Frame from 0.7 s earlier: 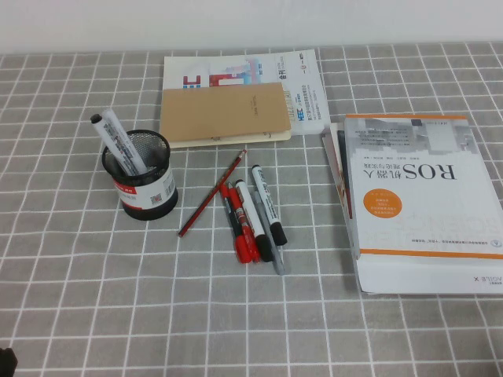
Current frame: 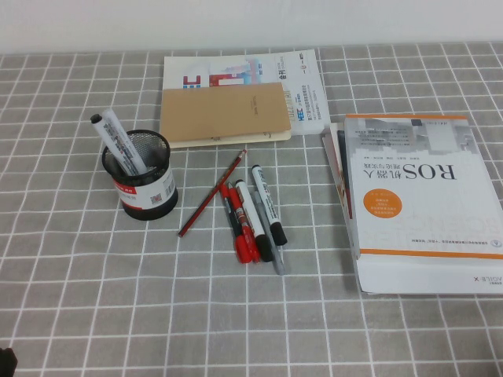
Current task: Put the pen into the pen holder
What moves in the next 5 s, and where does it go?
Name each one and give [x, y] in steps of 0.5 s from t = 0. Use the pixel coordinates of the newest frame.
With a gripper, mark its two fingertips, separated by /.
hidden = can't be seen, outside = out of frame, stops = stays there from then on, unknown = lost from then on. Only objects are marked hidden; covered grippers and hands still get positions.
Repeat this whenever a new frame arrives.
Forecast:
white marker with black cap and printed label: [270, 204] [270, 204] [270, 204] [270, 204] [270, 204] [270, 204] [270, 204] [270, 204] [270, 205] [228, 170] [163, 125]
robot's right gripper: outside outside outside outside outside [361, 157]/[361, 156] [285, 182]/[285, 182] [268, 207]/[288, 196] [274, 223]/[287, 216] [246, 201]/[253, 199] [171, 126]/[179, 124]

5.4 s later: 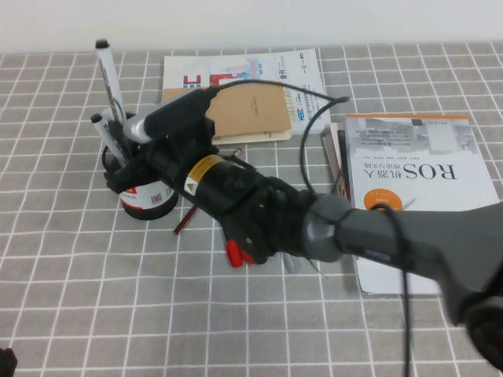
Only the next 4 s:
white marker with black cap and printed label: [114, 97] [144, 151] stops
robot's right gripper: [117, 125]/[124, 121] [121, 139]/[139, 131] [172, 107]/[172, 107] [361, 211]/[361, 211] outside outside outside outside outside

